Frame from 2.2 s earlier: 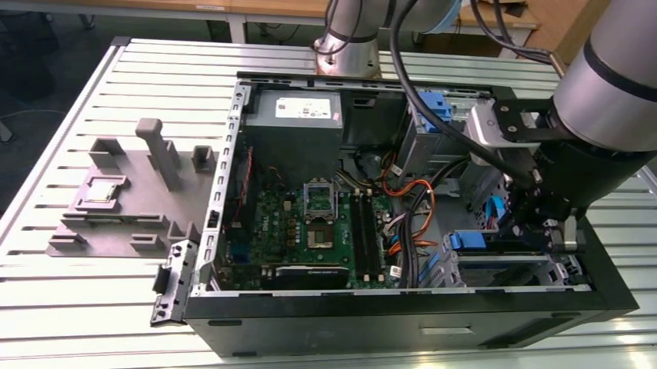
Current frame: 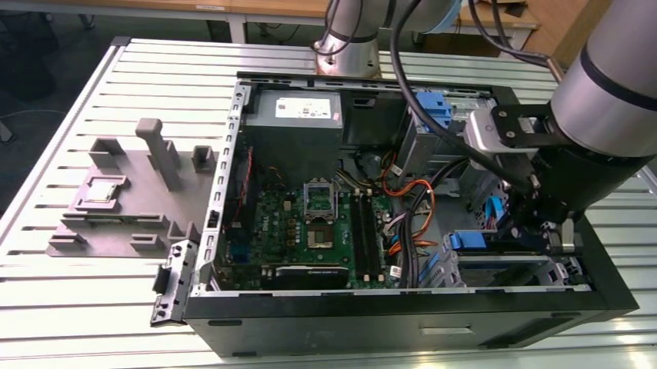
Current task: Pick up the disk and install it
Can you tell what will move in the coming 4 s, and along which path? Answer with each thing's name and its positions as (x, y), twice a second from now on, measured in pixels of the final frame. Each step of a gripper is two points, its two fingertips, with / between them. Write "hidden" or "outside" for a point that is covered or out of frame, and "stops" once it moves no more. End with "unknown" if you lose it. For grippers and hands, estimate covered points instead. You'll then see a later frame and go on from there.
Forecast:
black robot gripper: (502, 239)/(519, 247) (502, 239)/(519, 247) (502, 239)/(519, 247) (502, 239)/(519, 247) (503, 237)/(521, 245) (506, 232)/(526, 241) (508, 228)/(528, 238) stops

